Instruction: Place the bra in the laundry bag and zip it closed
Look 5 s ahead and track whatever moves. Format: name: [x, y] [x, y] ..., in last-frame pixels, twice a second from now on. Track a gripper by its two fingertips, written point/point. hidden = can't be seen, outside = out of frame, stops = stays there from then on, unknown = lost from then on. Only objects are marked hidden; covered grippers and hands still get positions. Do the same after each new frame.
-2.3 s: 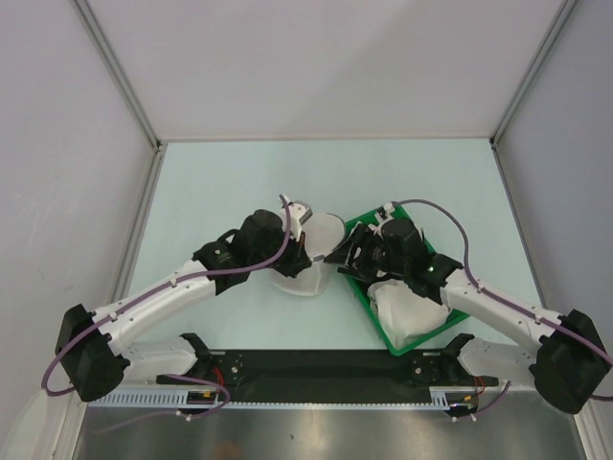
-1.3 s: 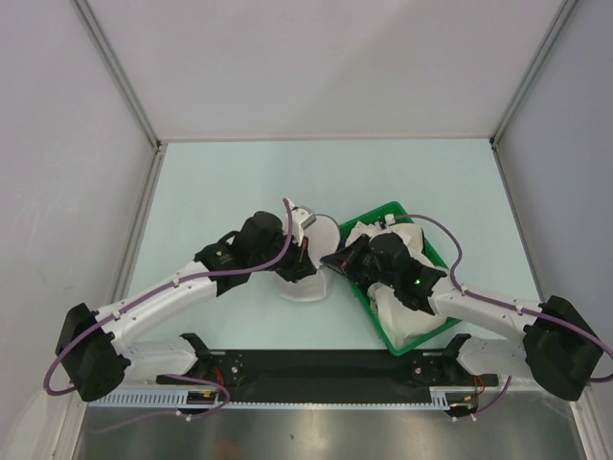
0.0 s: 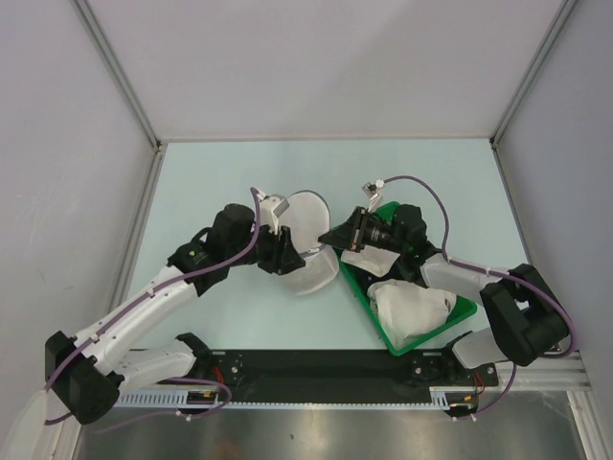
white mesh laundry bag: [307, 243] [307, 246] [306, 251] [308, 255] [309, 260] [312, 261] stops
robot's left gripper: [295, 258]/[304, 262] [302, 253]/[308, 254] [287, 258]/[298, 259] [275, 266]/[292, 257] [291, 257]/[291, 257] [298, 259]/[298, 259] [298, 259]/[298, 259] [298, 260]/[298, 260] [301, 267]/[301, 267] [301, 270]/[301, 270] [304, 265]/[304, 265]
robot's right gripper: [320, 238]/[320, 238] [316, 240]/[316, 240] [313, 243]/[313, 243] [309, 250]/[309, 250] [319, 252]/[331, 251] [326, 286]/[336, 283] [327, 282]/[334, 279] [329, 283]/[329, 283] [343, 270]/[343, 270] [346, 267]/[346, 267] [350, 260]/[350, 260]

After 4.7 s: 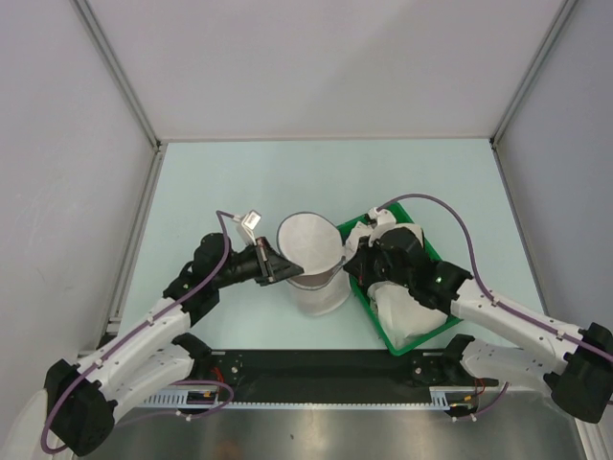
white mesh laundry bag: [313, 263] [316, 259] [320, 261] [323, 267] [327, 272] stops
robot's left gripper: [302, 270]/[302, 270] [307, 265]/[307, 265] [311, 260]/[311, 260] [338, 226]/[338, 226] [344, 221]/[367, 227] [345, 270]/[357, 281] [348, 266]/[354, 270] [351, 265]/[356, 269] [358, 264]/[358, 264] [349, 258]/[349, 258] [324, 245]/[329, 248]
robot's right gripper: [348, 265]/[348, 265] [350, 263]/[350, 263] [348, 261]/[348, 261] [351, 270]/[351, 270] [355, 277]/[355, 277] stops

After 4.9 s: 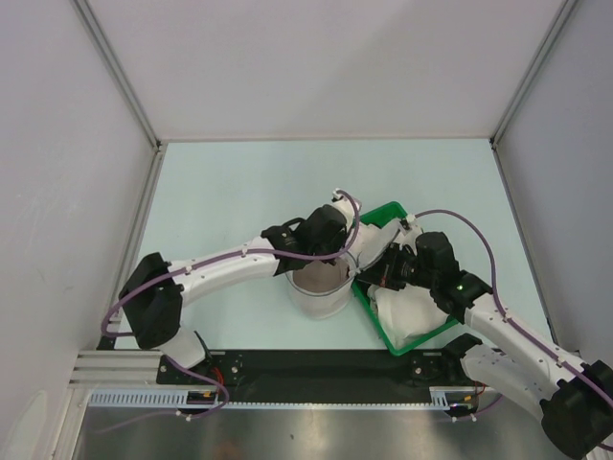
robot's left gripper: [335, 247]/[335, 247] [336, 237]/[349, 245] [365, 228]/[382, 233] [366, 235]/[383, 240] [376, 249]/[387, 252] [384, 254]/[389, 256] [379, 250]/[379, 250] [355, 247]/[355, 247] [339, 254]/[339, 254] [303, 233]/[326, 232] [295, 227]/[320, 221]
robot's right gripper: [359, 276]/[359, 276] [357, 277]/[357, 277] [354, 274]/[354, 274] [354, 275]/[354, 275] [358, 279]/[358, 279] [356, 282]/[356, 282] [359, 285]/[359, 285] [373, 261]/[396, 271] [350, 235]/[377, 240] [355, 234]/[381, 238] [359, 246]/[385, 250]

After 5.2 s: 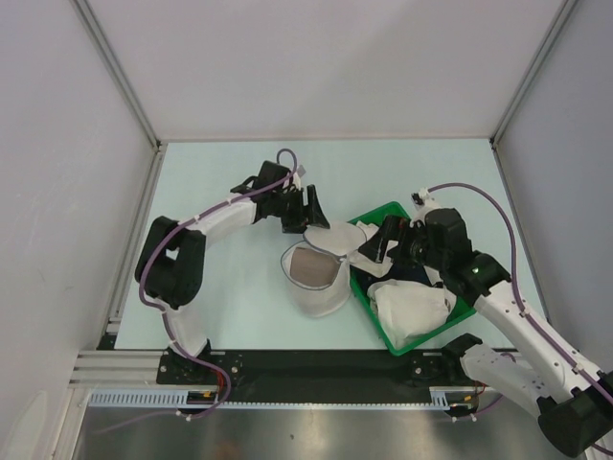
white mesh laundry bag: [321, 267] [316, 273] [311, 279] [315, 288] [323, 288] [326, 291] [326, 295] [327, 289] [328, 284] [329, 283] [324, 280]
robot's left gripper: [310, 231]/[329, 226] [318, 216]/[318, 216] [297, 248]/[297, 248] [289, 264]/[289, 264] [310, 259]/[310, 259] [322, 261]/[322, 261] [315, 269]/[321, 269] [294, 276]/[302, 279] [325, 316]/[338, 324] [331, 307]/[342, 311] [333, 305]/[333, 305]
robot's right gripper: [361, 248]/[386, 252] [359, 253]/[384, 256] [344, 266]/[365, 265] [338, 290]/[360, 295] [346, 306]/[364, 319] [345, 307]/[355, 320] [343, 311]/[345, 315] [346, 302]/[347, 304] [344, 290]/[345, 292] stops

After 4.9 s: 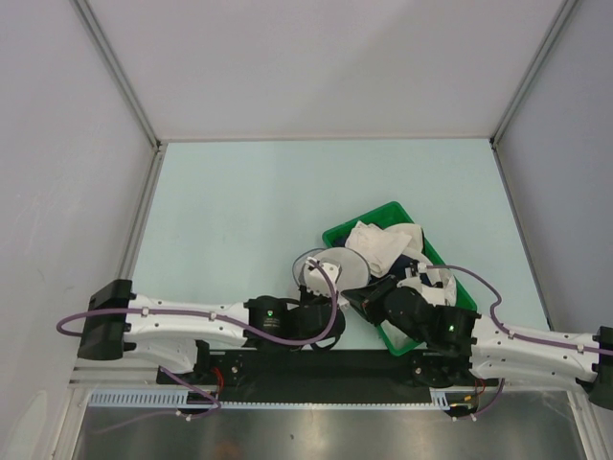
white mesh laundry bag: [329, 283] [306, 270] [281, 258] [288, 264] [305, 272] [302, 274] [300, 275] [301, 274] [300, 273] [298, 268] [295, 262]
robot's left gripper: [333, 305]/[333, 305] [315, 298]/[315, 298] [286, 283]/[286, 283] [295, 288]/[295, 288] [311, 290]/[311, 290] [310, 295]/[310, 295] [299, 294]/[309, 297] [307, 296]/[313, 298] [308, 292]/[312, 293] [306, 291]/[306, 291] [285, 289]/[285, 289]
robot's right gripper: [343, 293]/[344, 294] [330, 283]/[331, 284] [293, 257]/[294, 257] [306, 262]/[321, 270] [316, 286]/[328, 299] [313, 281]/[313, 282] [313, 279]/[313, 279] [313, 280]/[313, 280] [312, 280]/[312, 281] [310, 279]/[310, 279] [313, 257]/[313, 257]

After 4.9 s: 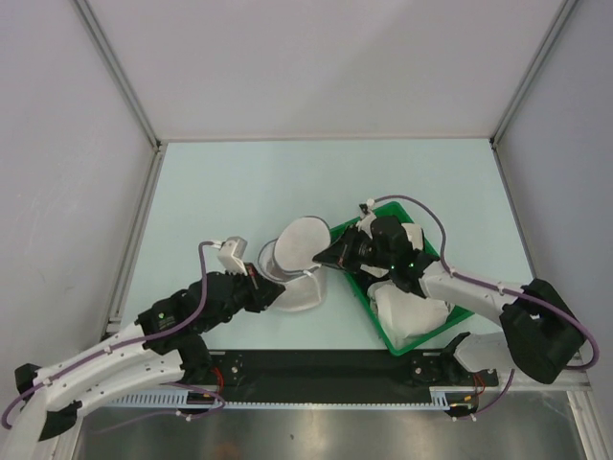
white mesh laundry bag: [296, 264] [297, 259] [301, 262] [299, 260] [297, 259] [296, 259] [297, 261] [296, 265] [305, 270] [316, 275] [317, 276]
robot's left gripper: [284, 287]/[284, 287] [285, 279]/[300, 284] [295, 271]/[309, 278] [299, 274]/[311, 279] [301, 277]/[307, 280] [299, 274]/[301, 275] [294, 274]/[294, 274] [277, 281]/[277, 281] [308, 280]/[308, 280] [319, 284]/[319, 284] [321, 284]/[321, 284]
robot's right gripper: [314, 260]/[314, 260] [307, 257]/[307, 257] [311, 260]/[311, 260] [311, 260]/[311, 260] [311, 259]/[311, 260] [310, 259]/[310, 259] [308, 260]/[308, 260] [304, 251]/[304, 251] [318, 254]/[334, 259] [334, 277]/[349, 292] [334, 274]/[342, 288]

